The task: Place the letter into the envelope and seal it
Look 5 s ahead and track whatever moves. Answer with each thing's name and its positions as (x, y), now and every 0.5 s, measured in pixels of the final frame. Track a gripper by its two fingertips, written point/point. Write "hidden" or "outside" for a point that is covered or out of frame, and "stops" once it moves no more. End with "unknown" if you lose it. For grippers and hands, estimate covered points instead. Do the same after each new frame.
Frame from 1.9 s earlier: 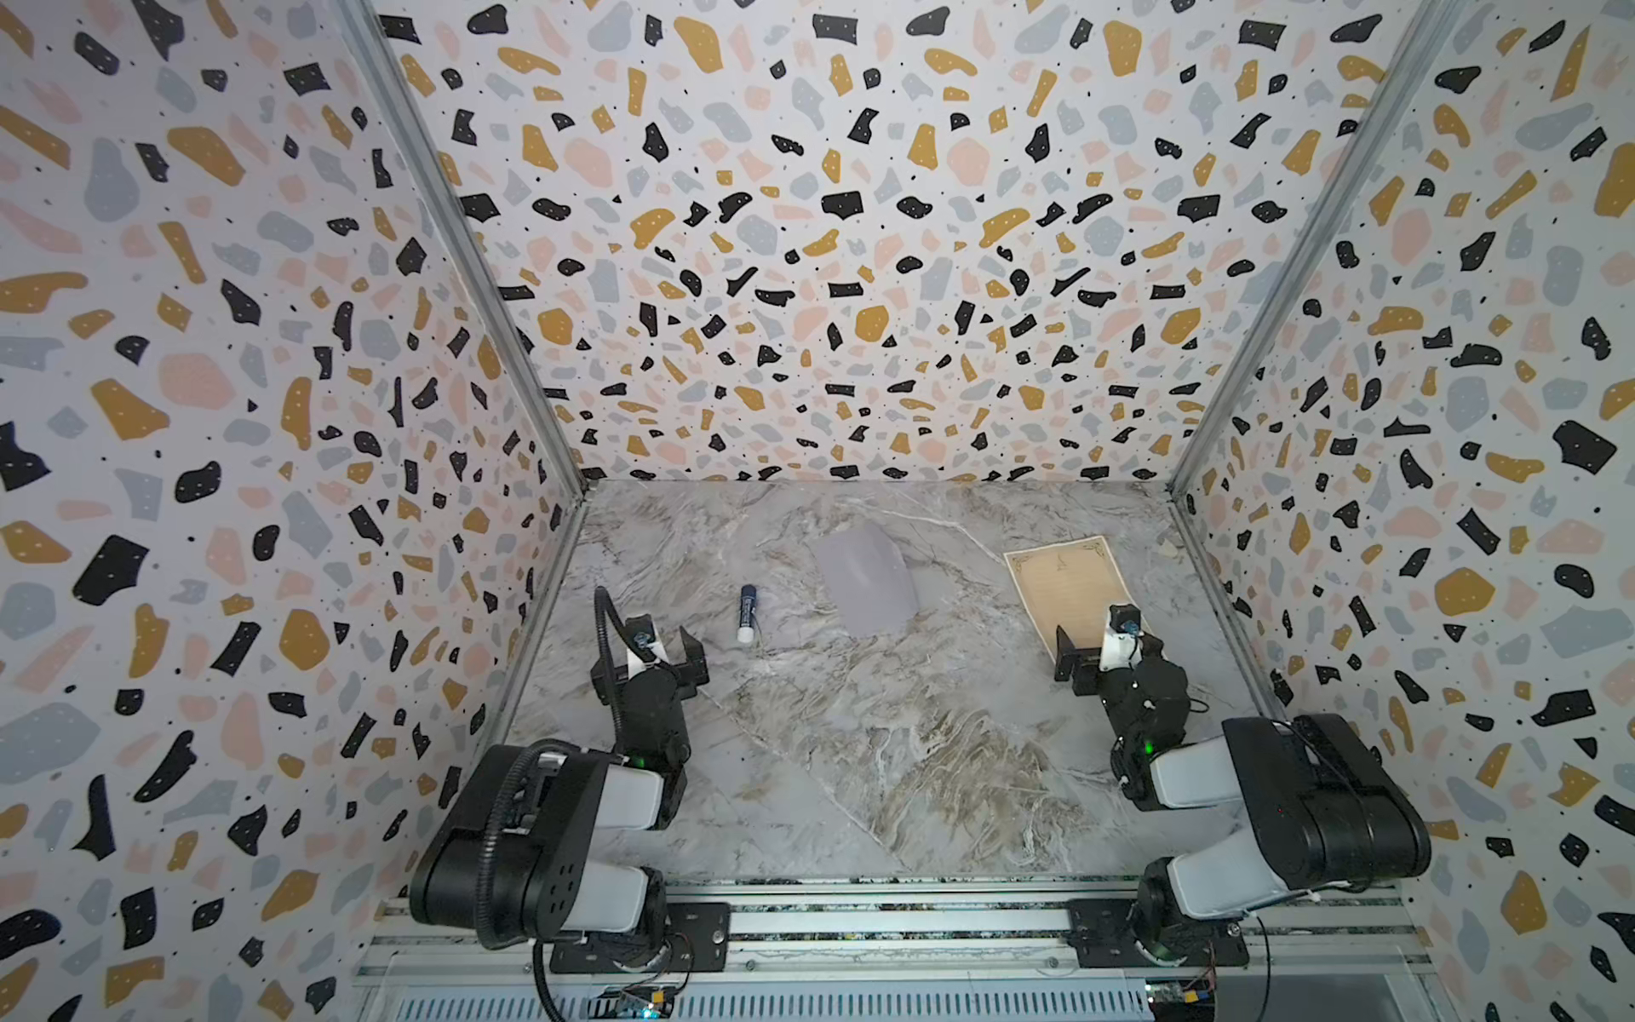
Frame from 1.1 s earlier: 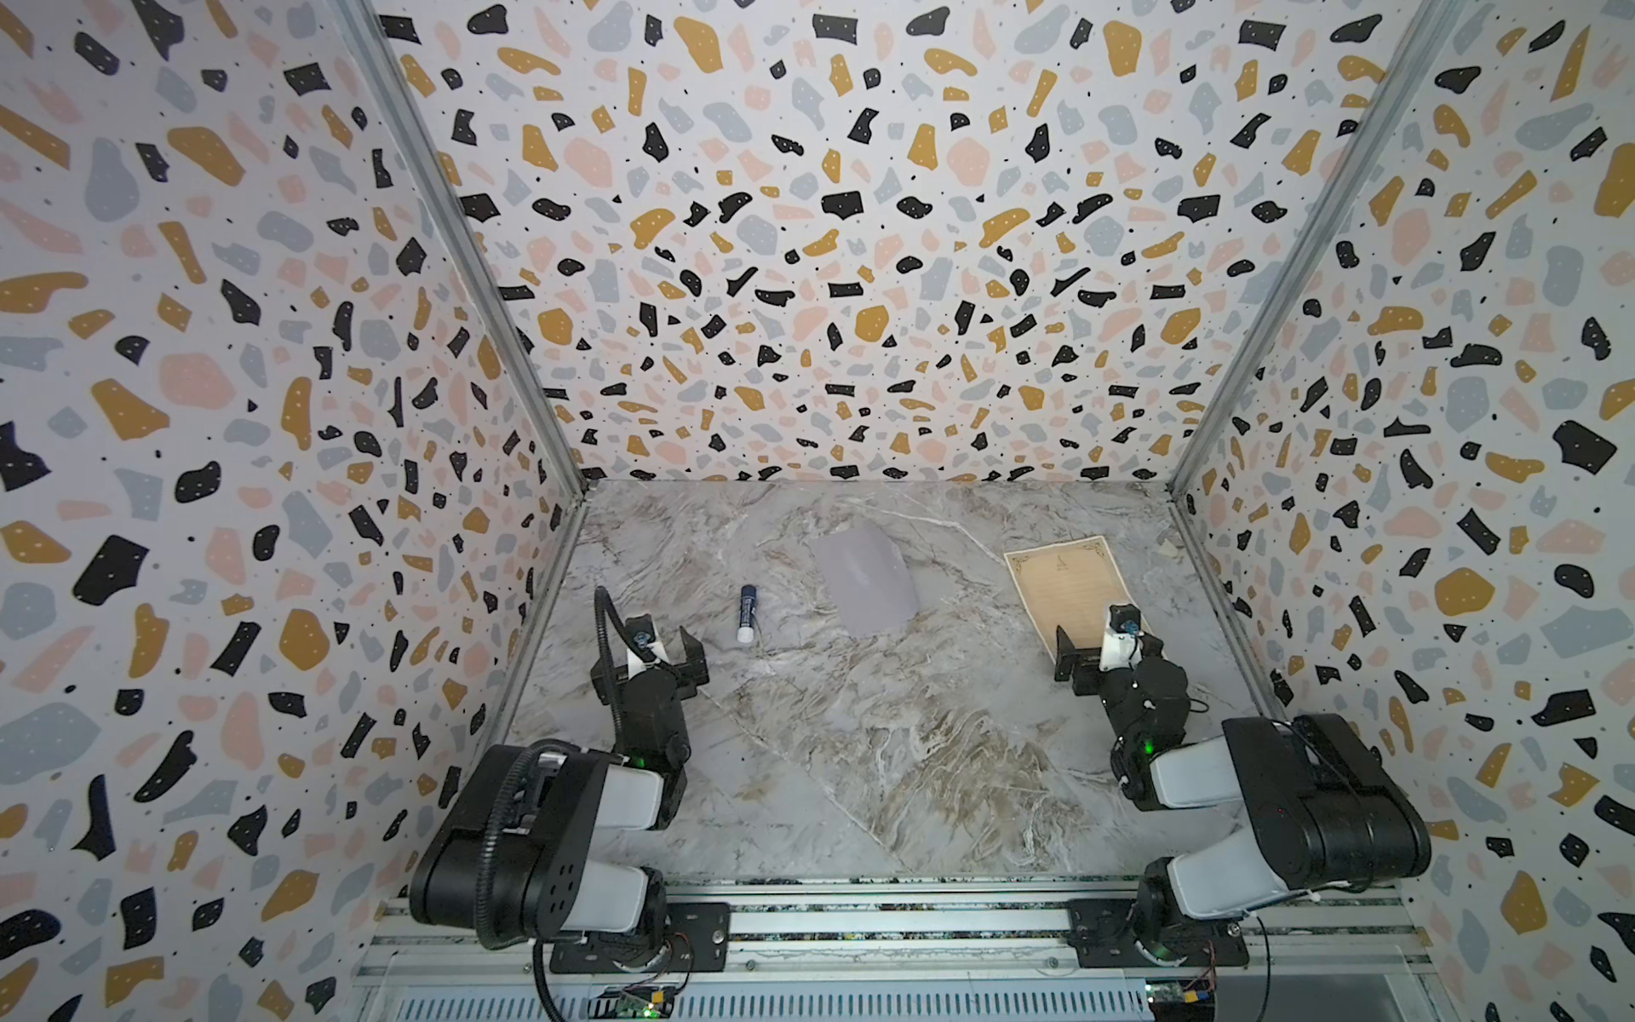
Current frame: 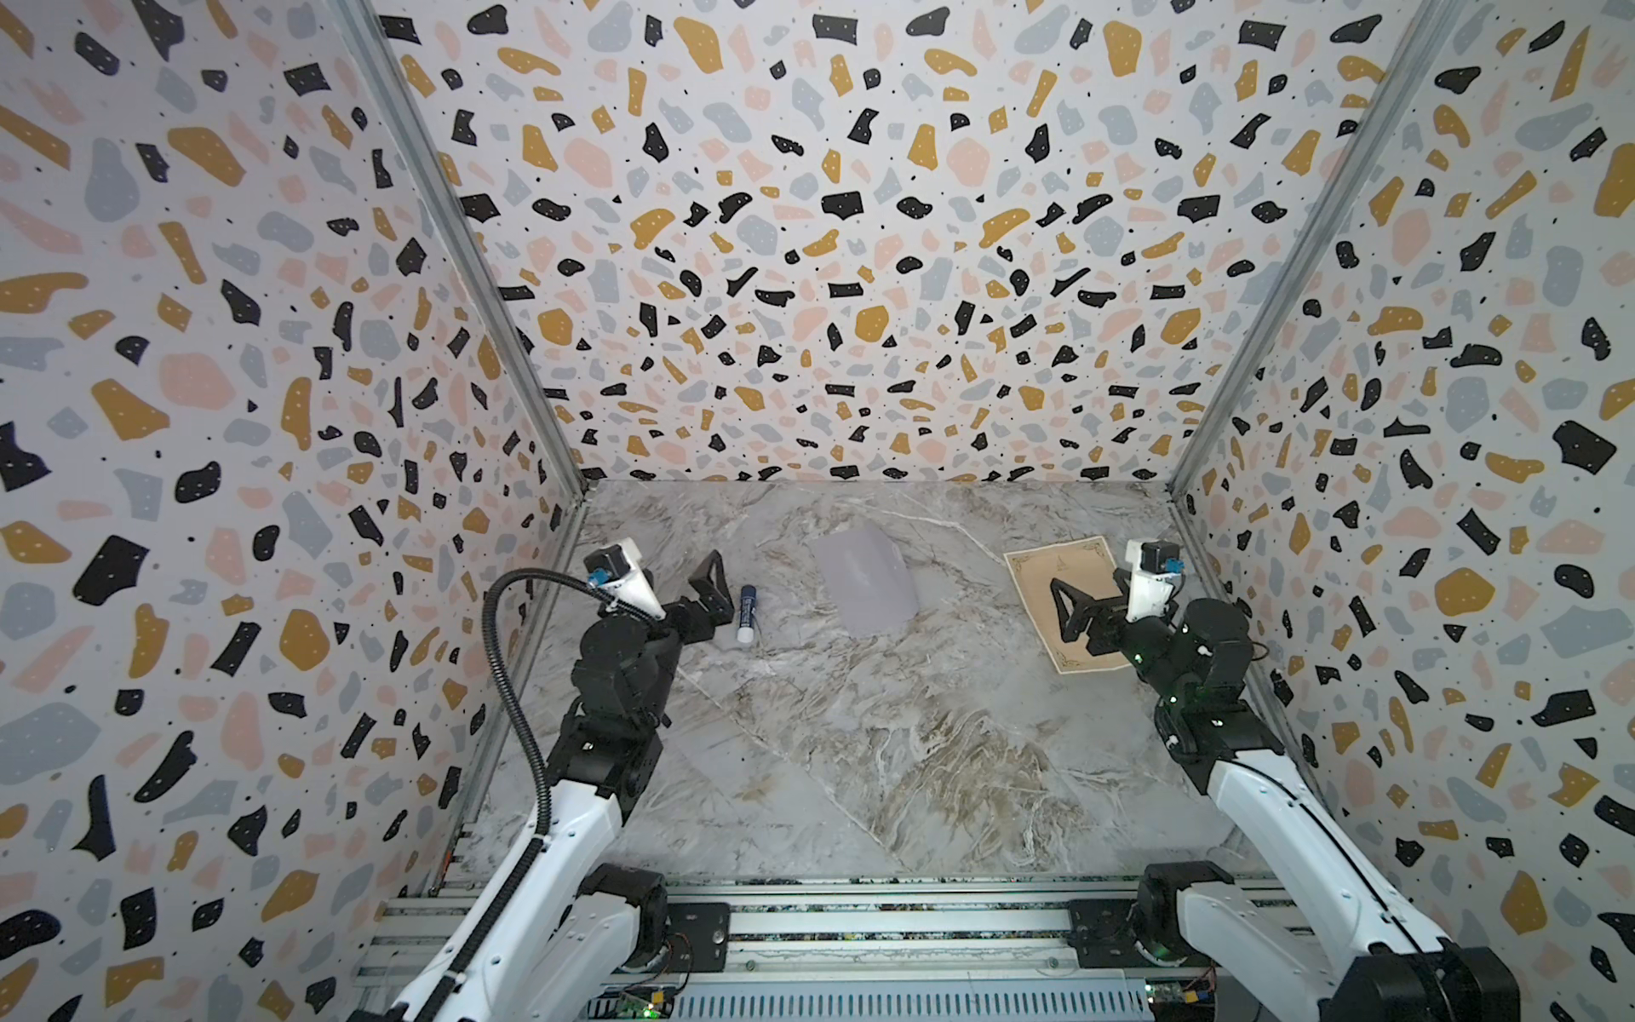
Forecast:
tan and cream paper letter: (1076, 603) (1076, 603) (1076, 603) (1076, 603) (1076, 603) (1076, 603) (1081, 600) (1147, 522) (1091, 479) (957, 534) (901, 610)
robot's left gripper: (649, 572)/(713, 555) (704, 605)/(760, 595) (708, 613)/(758, 598) (718, 613)/(766, 600) (722, 611)/(770, 600) (729, 609)/(777, 598) (732, 605)/(779, 596) (730, 592)/(779, 588) (751, 595)/(800, 600) (811, 611)/(872, 638) (786, 608)/(845, 653)
robot's right gripper: (1056, 581)/(1115, 573) (1090, 593)/(1143, 612) (1122, 635)/(1150, 675) (1116, 644)/(1137, 685) (1117, 642)/(1134, 678) (1122, 631)/(1132, 658) (1126, 644)/(1126, 644) (1156, 570)/(1156, 570) (1084, 514)/(1085, 514) (985, 577)/(986, 576) (975, 613)/(975, 612)

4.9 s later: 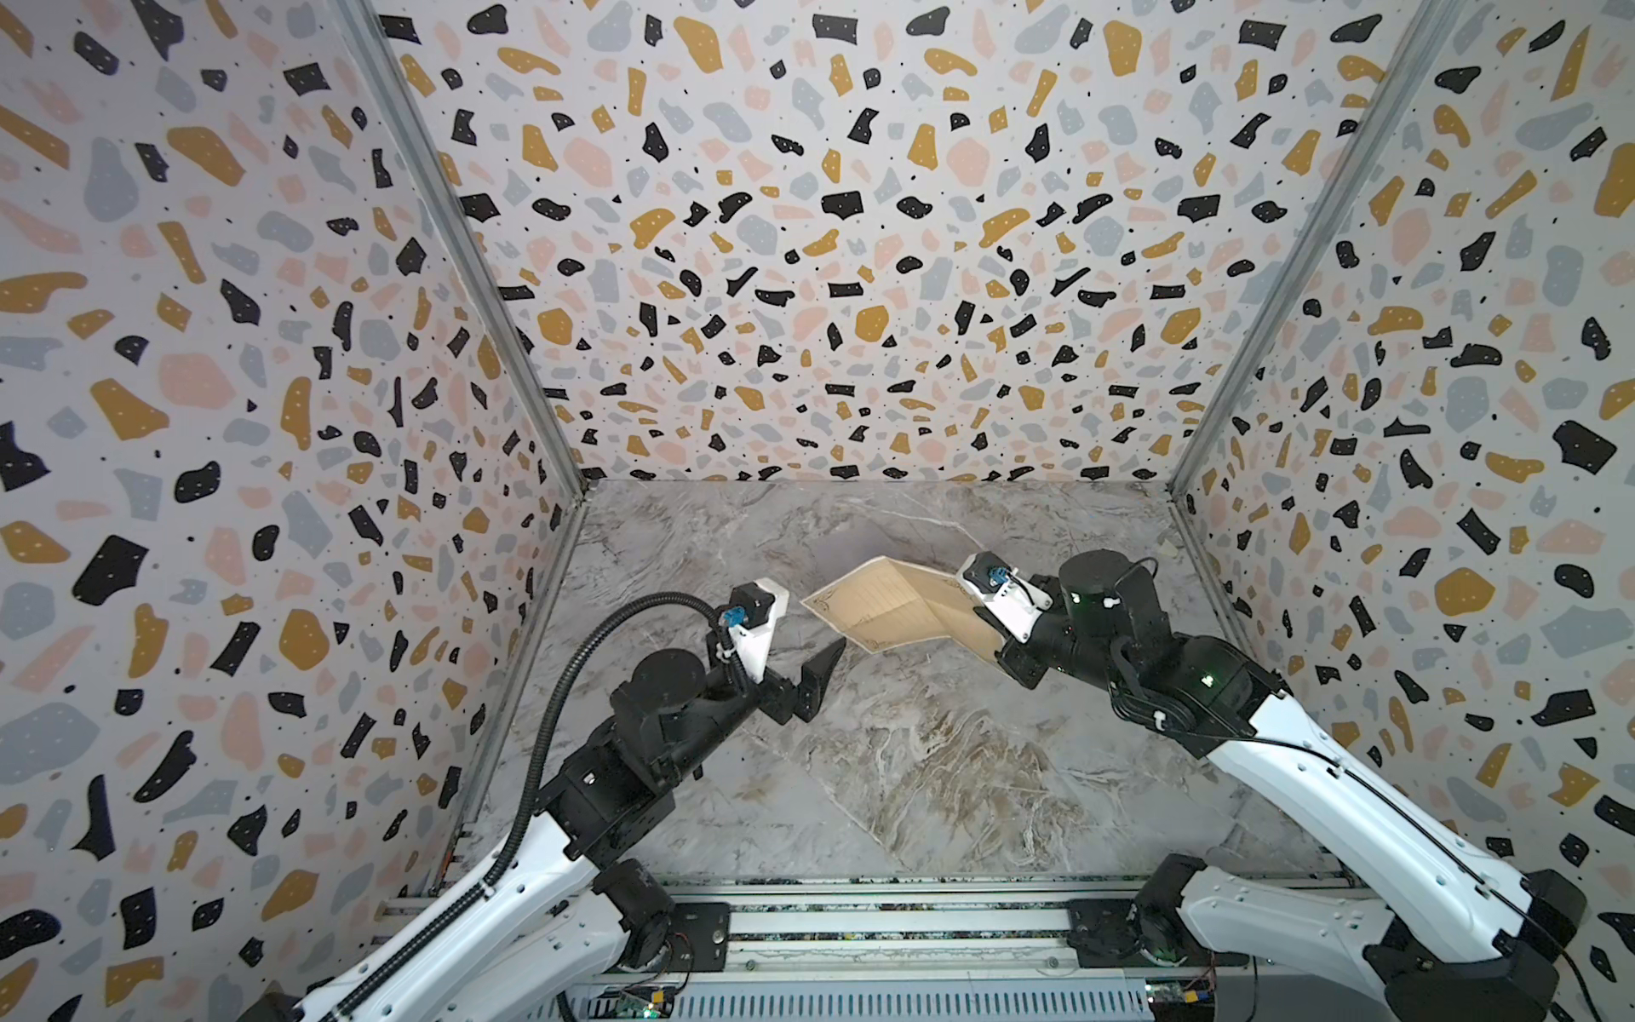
tan and cream paper letter: (902, 606) (896, 625) (892, 642) (894, 641) (898, 627) (884, 640) (886, 676) (893, 700) stops
robot's left gripper: (781, 601)/(843, 640) (806, 600)/(860, 650) (831, 611)/(863, 644) (856, 624)/(857, 625) (842, 610)/(843, 611) (837, 609)/(838, 610) (868, 652)/(869, 654) (874, 666)/(874, 667) (879, 673)/(880, 674) (879, 673)/(880, 675) (849, 638)/(871, 716)
robot's right gripper: (976, 611)/(976, 610) (973, 628)/(973, 627) (972, 636)/(972, 635) (976, 641)/(976, 640) (968, 674)/(991, 626) (962, 692)/(986, 632) (933, 692)/(953, 628) (926, 685)/(939, 625) (911, 681)/(915, 656) (908, 672)/(908, 671) (913, 676)/(913, 675)

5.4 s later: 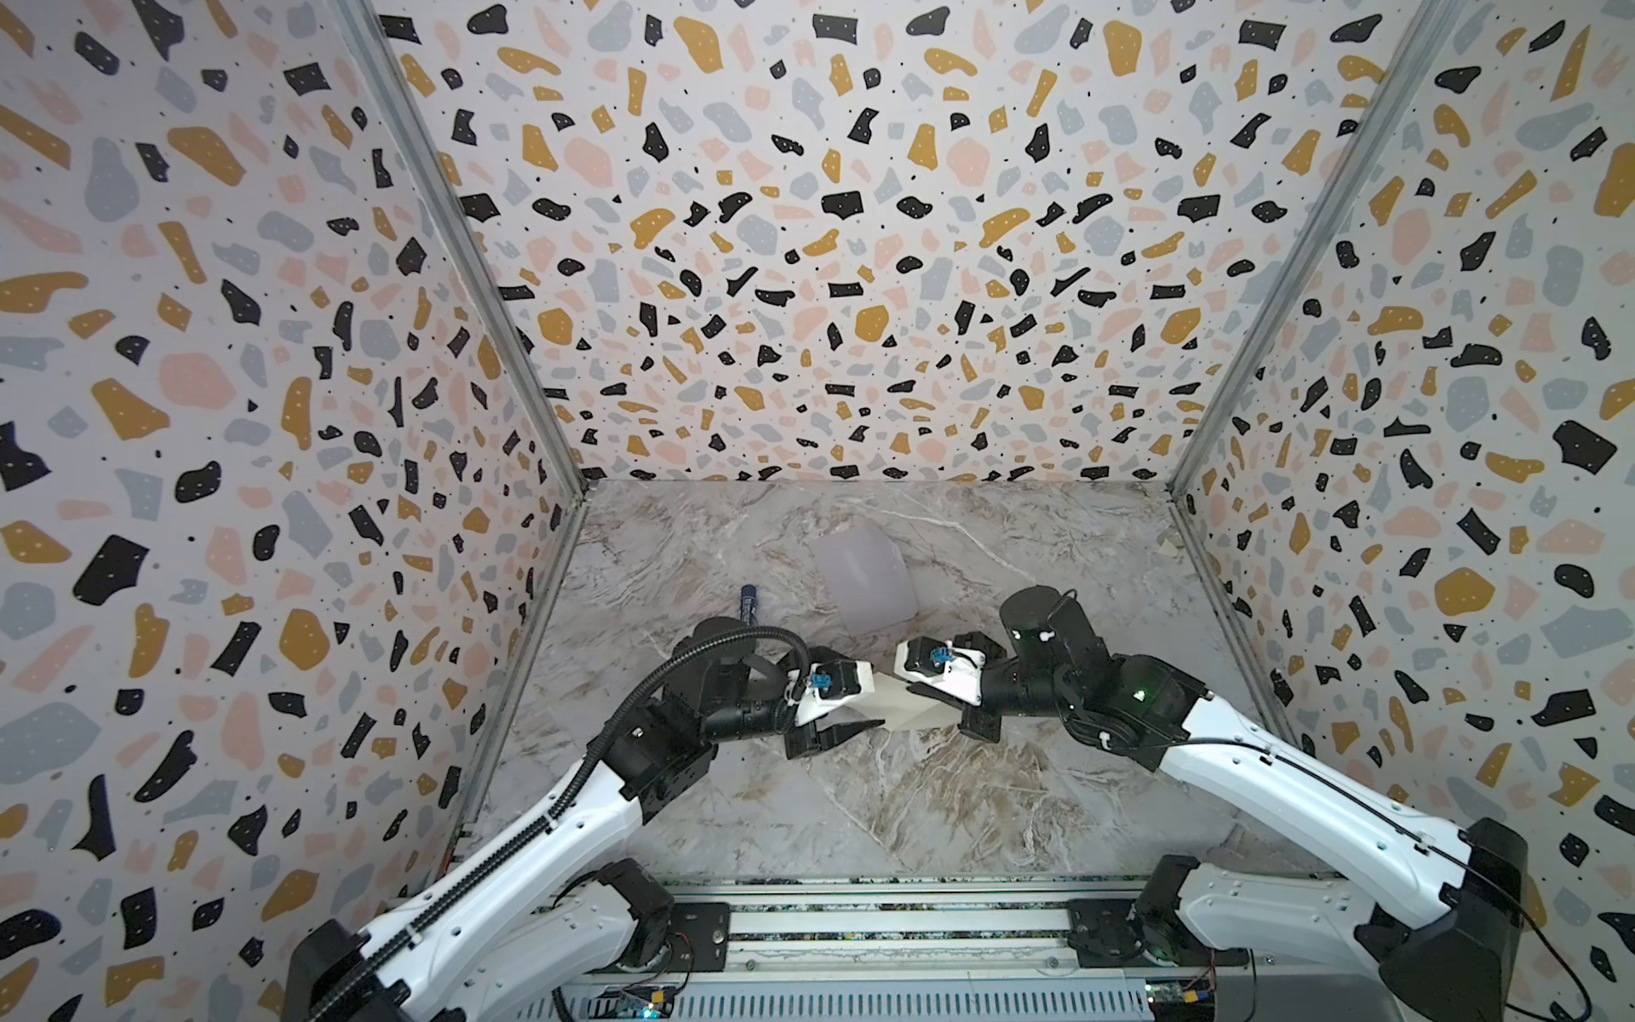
tan and cream paper letter: (899, 700) (899, 698) (898, 696) (897, 696) (898, 693) (898, 687) (895, 682) (893, 679) (892, 677) (889, 670) (890, 662)
robot's left gripper: (872, 671)/(881, 721) (880, 672)/(884, 689) (885, 677)/(887, 685) (887, 681)/(887, 683) (879, 678)/(879, 680) (875, 674)/(876, 676) (871, 670)/(872, 672) (865, 665)/(866, 667) stops
robot's right gripper: (909, 690)/(909, 689) (908, 691)/(908, 690) (909, 690)/(909, 689) (910, 687)/(910, 686) (915, 688)/(917, 678) (920, 683)/(922, 676) (929, 679)/(930, 674) (941, 680)/(943, 674) (953, 680)/(957, 671) (964, 682)/(973, 660) (982, 658)/(1019, 611)

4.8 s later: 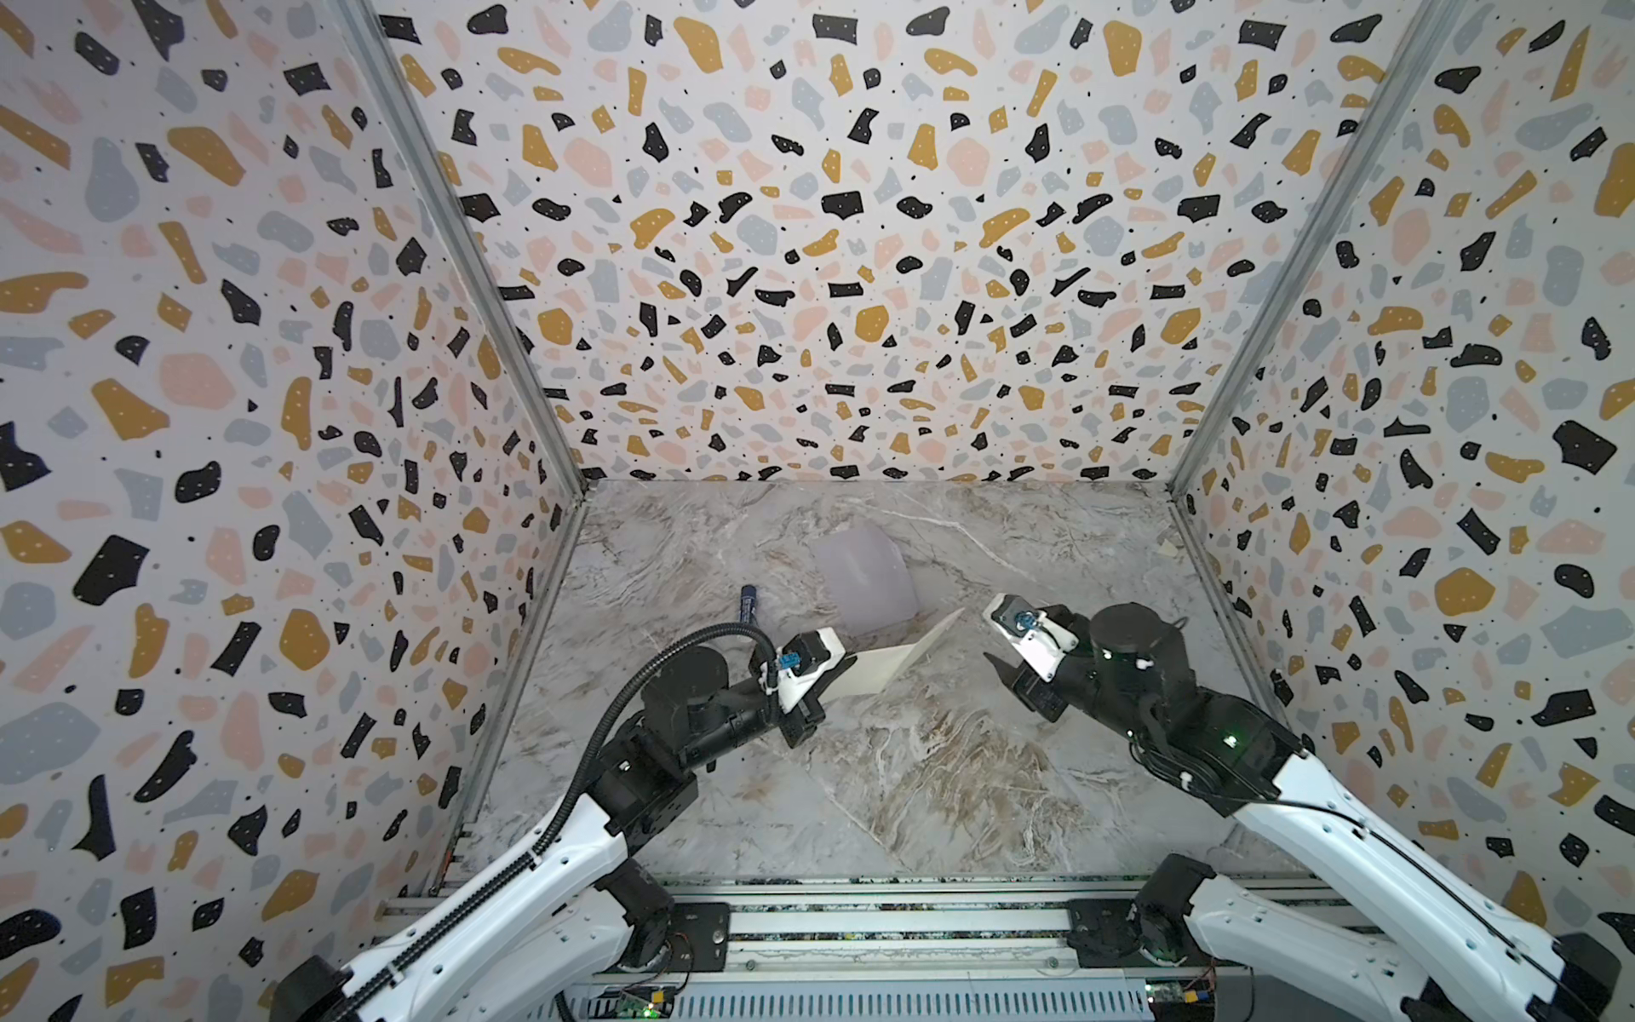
tan and cream paper letter: (884, 662) (902, 662) (910, 672) (904, 671) (900, 674) (905, 694) (910, 707) (911, 710) (911, 707) (910, 698) (907, 689)
robot's left gripper: (853, 657)/(853, 658) (863, 656)/(864, 658) (870, 666)/(871, 668) (873, 669)/(874, 670) (867, 660)/(876, 681) (864, 634)/(882, 695) (887, 664)/(895, 704) (896, 669)/(901, 696) (904, 685)/(905, 688) (897, 687)/(897, 688) (898, 673)/(899, 674)
robot's right gripper: (986, 655)/(1016, 616) (948, 694)/(971, 640) (932, 681)/(946, 638) (927, 669)/(931, 656) (929, 665)/(929, 664) (925, 669)/(925, 668) (914, 696)/(915, 696) (912, 699)/(913, 698) (913, 695)/(914, 694) (937, 677)/(940, 664) (935, 683)/(938, 661)

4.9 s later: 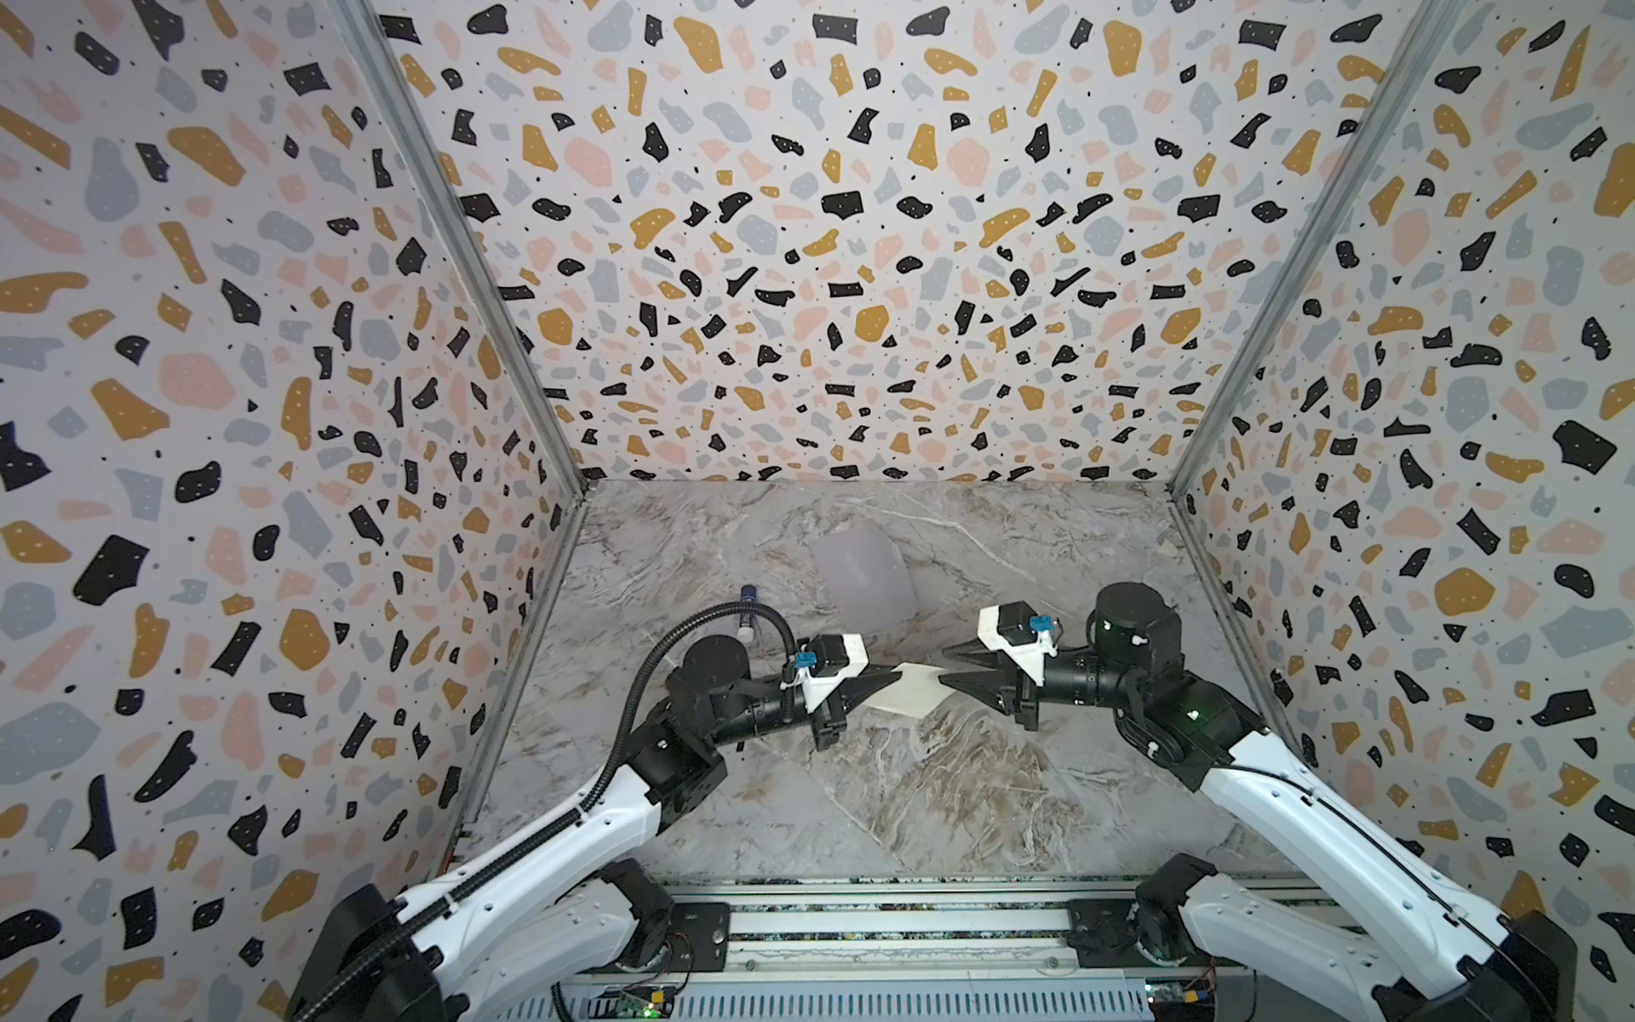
tan and cream paper letter: (907, 690) (908, 685) (909, 679) (902, 672) (894, 664) (886, 659) (861, 650) (835, 640) (817, 634) stops
robot's left gripper: (898, 673)/(898, 674) (899, 672)/(900, 674) (893, 663)/(894, 664) (883, 654)/(884, 656) (873, 647)/(874, 648) (864, 641)/(865, 643) (806, 610)/(807, 611) stops
robot's right gripper: (939, 679)/(942, 656) (931, 678)/(931, 672) (932, 674)/(933, 666) (934, 674)/(936, 661) (937, 666)/(940, 653) (937, 662)/(942, 648) (929, 617)/(965, 589) (898, 562)/(938, 545) (882, 561)/(906, 552) (892, 557)/(893, 557) (919, 576)/(919, 576)

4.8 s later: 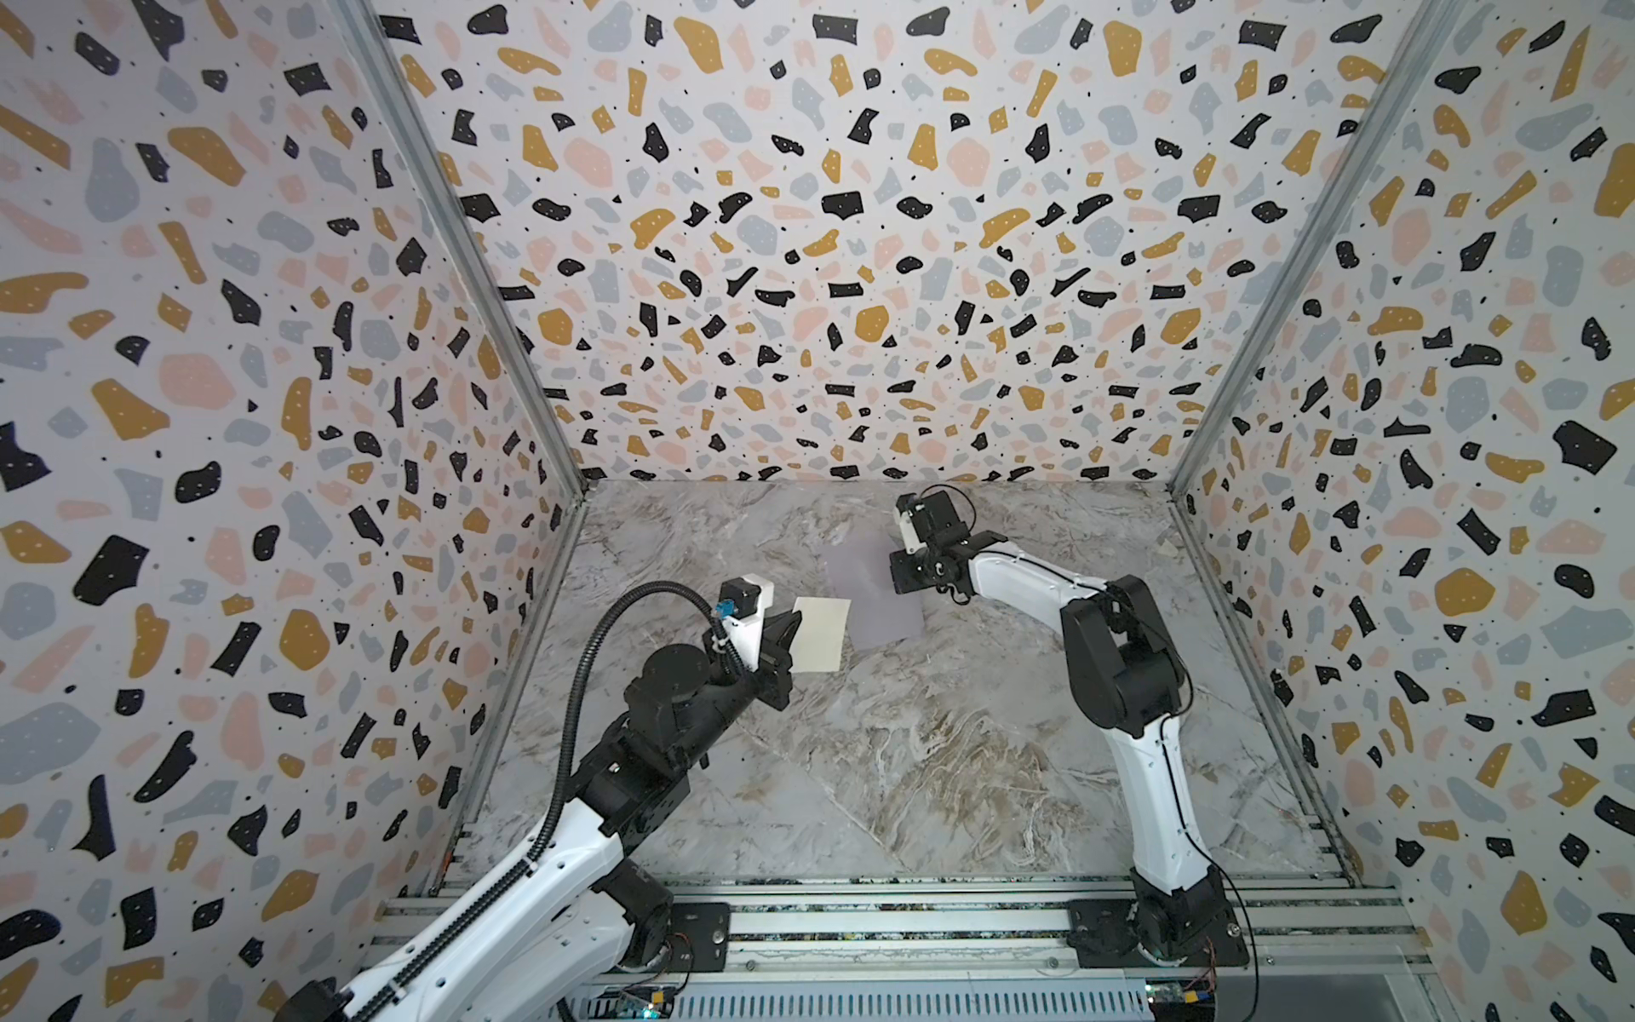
tan and cream paper letter: (817, 634) (825, 625) (832, 617) (837, 610) (842, 600) (850, 590) (861, 589) (873, 587) (894, 595) (900, 631) (902, 669)
lavender grey envelope: (876, 590) (893, 623) (910, 656) (917, 672) stops
robot's left gripper: (795, 613)/(797, 614) (789, 596)/(790, 596) (797, 596)/(798, 596) (797, 593)/(798, 593) (795, 586)/(796, 586) (804, 578)/(804, 578) (812, 577)/(812, 576) (822, 583)/(822, 582) (793, 570)/(847, 591) (866, 616)/(900, 662) (894, 645)/(897, 648)
robot's right gripper: (900, 569)/(901, 569) (947, 610)/(947, 610) (956, 648)/(957, 648) (948, 658)/(955, 660) (942, 606)/(984, 611) (945, 604)/(960, 612) (916, 604)/(920, 614) (909, 596)/(909, 596) (936, 577)/(936, 577) (929, 657)/(929, 657) (930, 655)/(932, 644)

